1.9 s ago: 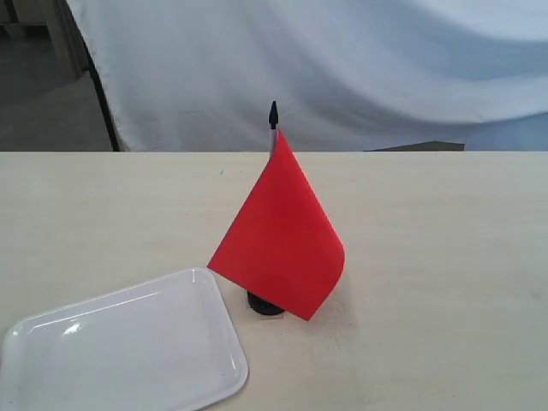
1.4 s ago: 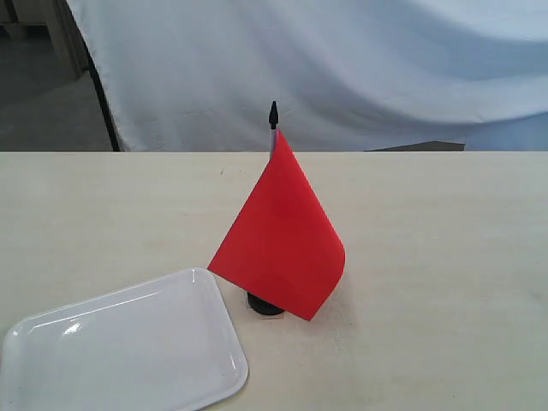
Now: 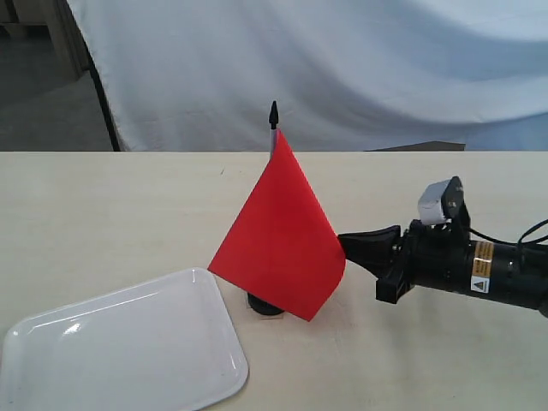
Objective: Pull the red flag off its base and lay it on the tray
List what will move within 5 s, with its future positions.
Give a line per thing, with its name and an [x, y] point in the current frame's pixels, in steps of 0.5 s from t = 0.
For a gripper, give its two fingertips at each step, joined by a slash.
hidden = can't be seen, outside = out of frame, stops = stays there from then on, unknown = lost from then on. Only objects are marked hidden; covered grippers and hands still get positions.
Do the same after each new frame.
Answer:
red flag on black pole: [279, 235] [270, 232] [261, 230] [256, 216] [255, 195] [225, 187] [138, 253] [77, 334] [62, 370] [73, 366] [94, 360]
robot's right gripper: [344, 226]/[344, 225] [325, 247]/[346, 223] [287, 250]/[317, 217] [260, 242]/[286, 212] [268, 226]/[271, 223] [260, 175]/[262, 171] [183, 252]/[185, 246] [160, 276]/[160, 270] [149, 310]/[148, 305] [147, 334]/[145, 281] [128, 301]/[133, 243]

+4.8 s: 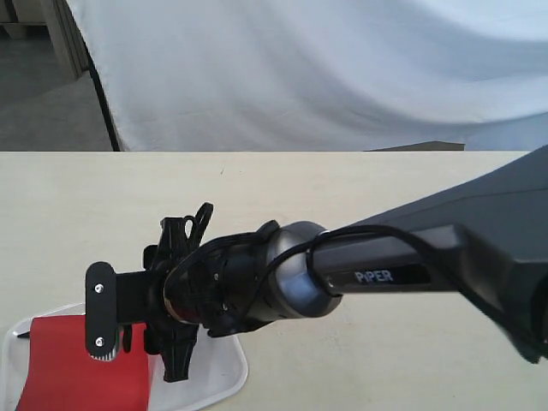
robot's right gripper: [137, 320]/[139, 263] [149, 287]/[155, 230] [215, 233]/[215, 231] [393, 190]/[393, 190] outside outside outside outside outside stops

